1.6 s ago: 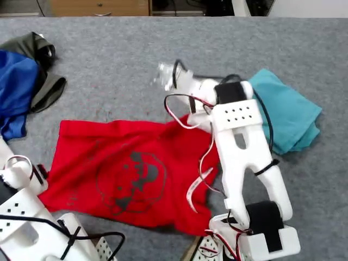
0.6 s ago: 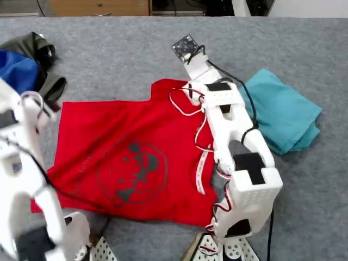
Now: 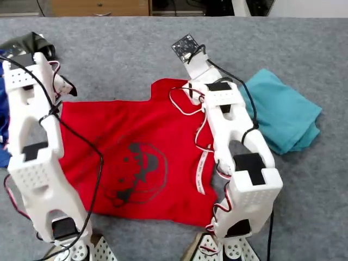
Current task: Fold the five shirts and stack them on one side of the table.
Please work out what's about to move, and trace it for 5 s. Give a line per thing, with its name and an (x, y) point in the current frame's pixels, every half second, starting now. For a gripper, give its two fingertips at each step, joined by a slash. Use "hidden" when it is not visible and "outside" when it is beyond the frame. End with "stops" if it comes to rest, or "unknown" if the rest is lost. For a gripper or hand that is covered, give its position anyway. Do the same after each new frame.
red shirt: (139, 158) (139, 158) (139, 158) (139, 158) (140, 140) (140, 121) (141, 99) (155, 104) (162, 144) (161, 154) (158, 156)
left gripper: (55, 99)/(76, 96) (59, 101)/(75, 98) (62, 103)/(74, 100) (65, 105)/(73, 103) (56, 88)/(65, 85) (46, 71)/(56, 67) (35, 55)/(45, 51) (8, 85)/(18, 82) (1, 134)/(7, 131) (1, 144)/(7, 141) (2, 145)/(9, 142)
right gripper: (198, 96)/(206, 91) (198, 96)/(206, 91) (198, 96)/(206, 91) (198, 96)/(206, 91) (199, 69)/(207, 65) (201, 42)/(209, 38) (207, 12)/(216, 8) (239, 18)/(254, 9) (271, 77)/(288, 57) (268, 95)/(281, 70) (257, 99)/(264, 73)

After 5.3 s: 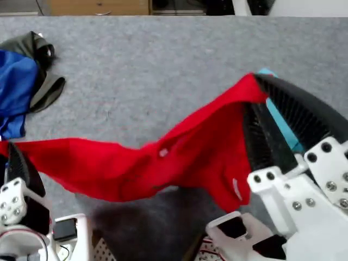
red shirt: (156, 157) (148, 141) (143, 116) (142, 101) (139, 91) (145, 106) (151, 122) (154, 127) stops
left gripper: (2, 146)/(10, 142) (17, 115)/(26, 110) (29, 77)/(37, 73) (36, 62)/(45, 60) (39, 39)/(48, 38) (52, 70)/(60, 67) (64, 100)/(73, 97) (67, 120)/(76, 117) (69, 143)/(78, 140) (70, 157)/(80, 154) (68, 156)/(83, 151)
right gripper: (250, 101)/(254, 74) (213, 56)/(221, 39) (185, 11)/(195, 3) (186, 11)/(196, 6) (193, 8)/(203, 3) (202, 33)/(211, 28) (210, 58)/(219, 54) (216, 87)/(225, 83) (219, 142)/(228, 137) (221, 168)/(230, 164) (224, 169)/(237, 161)

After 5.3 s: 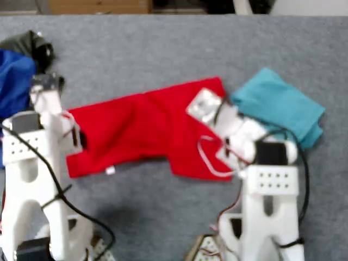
red shirt: (153, 129) (152, 129) (152, 129) (147, 127) (147, 127) (147, 127) (147, 127) (147, 127) (147, 127) (147, 126) (145, 125)
left gripper: (66, 151)/(85, 146) (60, 125)/(78, 119) (60, 122)/(75, 117) (57, 120)/(65, 117) (50, 110)/(63, 107) (47, 120)/(61, 116) (50, 160)/(62, 157) (52, 172)/(63, 169) stops
right gripper: (226, 165)/(243, 156) (206, 109)/(222, 100) (199, 94)/(215, 87) (205, 90)/(214, 86) (207, 86)/(218, 82) (204, 97)/(215, 90) (205, 142)/(211, 129) (205, 178)/(209, 165) (201, 181)/(204, 168) (199, 173)/(202, 164) (198, 157)/(201, 150)

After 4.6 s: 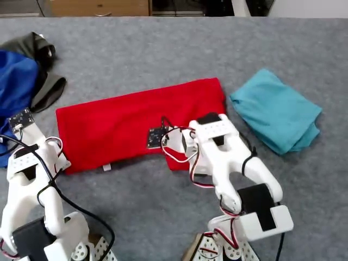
red shirt: (147, 126) (145, 125) (143, 124) (141, 123) (139, 122) stops
right gripper: (198, 171)/(201, 163) (198, 154)/(201, 147) (197, 138)/(200, 130) (193, 124)/(196, 116) (188, 110)/(191, 102) (184, 102)/(188, 90) (180, 115)/(185, 96) (158, 113)/(165, 99) (159, 120)/(166, 106) (159, 127)/(168, 113) (155, 122)/(164, 110)

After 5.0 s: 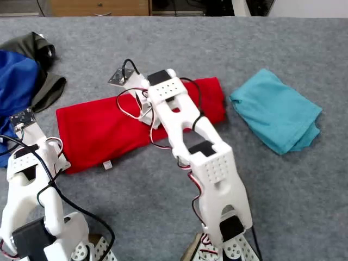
red shirt: (137, 122) (137, 122) (137, 122) (137, 122) (137, 122) (137, 122) (137, 122) (134, 123) (111, 125) (136, 118) (153, 115)
left gripper: (53, 172)/(64, 169) (50, 166)/(62, 163) (42, 146)/(57, 138) (52, 149)/(68, 140) (58, 141)/(75, 133) (59, 140)/(75, 132) (62, 143)/(77, 136) (63, 142)/(71, 138) (31, 123)/(39, 119) (107, 95)/(116, 92) (150, 89)/(159, 89)
right gripper: (155, 122)/(164, 110) (166, 110)/(177, 98) (227, 71)/(243, 66) (251, 75)/(265, 76) (247, 75)/(261, 74) stops

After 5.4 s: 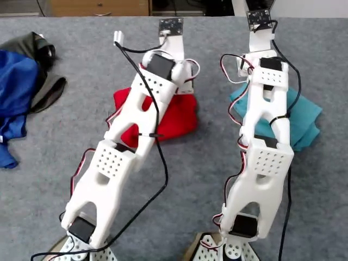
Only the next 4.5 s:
left gripper: (173, 92)/(182, 92) (183, 96)/(200, 95) (134, 78)/(153, 74) (65, 90)/(83, 88) (42, 161)/(59, 153) (43, 164)/(58, 156) (43, 168)/(58, 160) (43, 171)/(57, 163) stops
right gripper: (246, 76)/(260, 74) (246, 76)/(260, 74) (246, 76)/(260, 74) (200, 69)/(215, 64) (160, 83)/(173, 76) (173, 93)/(184, 85) (186, 102)/(195, 94) (191, 107)/(200, 99) (165, 95)/(175, 87) (167, 96)/(175, 88)

